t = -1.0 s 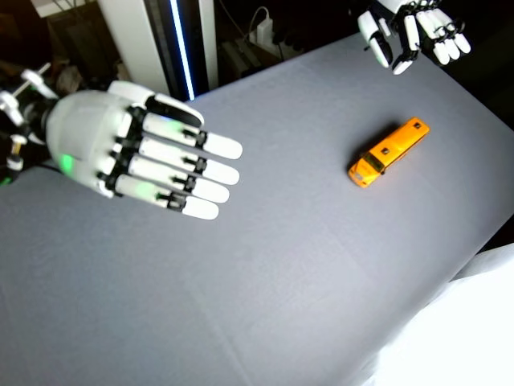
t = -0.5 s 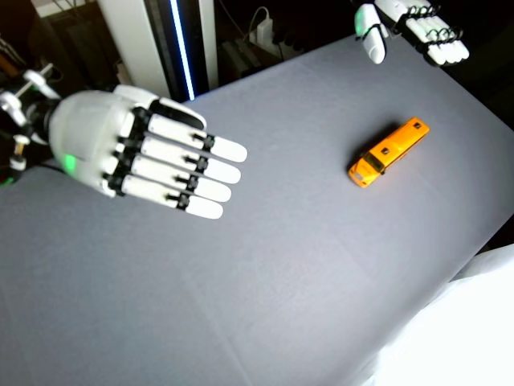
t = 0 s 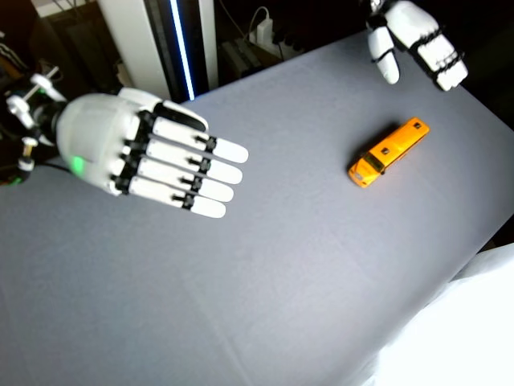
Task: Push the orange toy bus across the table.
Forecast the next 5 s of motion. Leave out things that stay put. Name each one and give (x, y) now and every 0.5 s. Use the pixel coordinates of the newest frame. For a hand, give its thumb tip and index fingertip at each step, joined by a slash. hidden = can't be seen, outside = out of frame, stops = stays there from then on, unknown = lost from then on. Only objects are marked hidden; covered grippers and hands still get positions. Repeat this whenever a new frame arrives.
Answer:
orange toy bus: (389, 152) (389, 152) (389, 152) (380, 159) (369, 168) (353, 180) (331, 197) (314, 210) (301, 220) (286, 231) (266, 247)
right robot hand: (393, 81)/(446, 88) (391, 93)/(439, 104) (390, 105)/(432, 120) (381, 113)/(422, 130) (371, 120)/(411, 139) (362, 125)/(402, 147) (356, 128)/(396, 152) (349, 129)/(387, 154) (321, 136)/(353, 168) (299, 145)/(325, 182) (308, 125)/(343, 154)

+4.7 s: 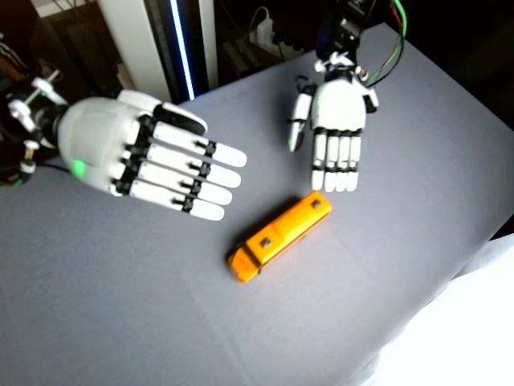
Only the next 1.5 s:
orange toy bus: (279, 236) (257, 254) (235, 271) (213, 288)
left robot hand: (204, 129)/(243, 160) (194, 125)/(233, 148) (185, 121)/(222, 135) (175, 117)/(211, 123)
right robot hand: (292, 150)/(316, 188) (318, 109)/(361, 131) (344, 69)/(406, 73) (370, 28)/(451, 16)

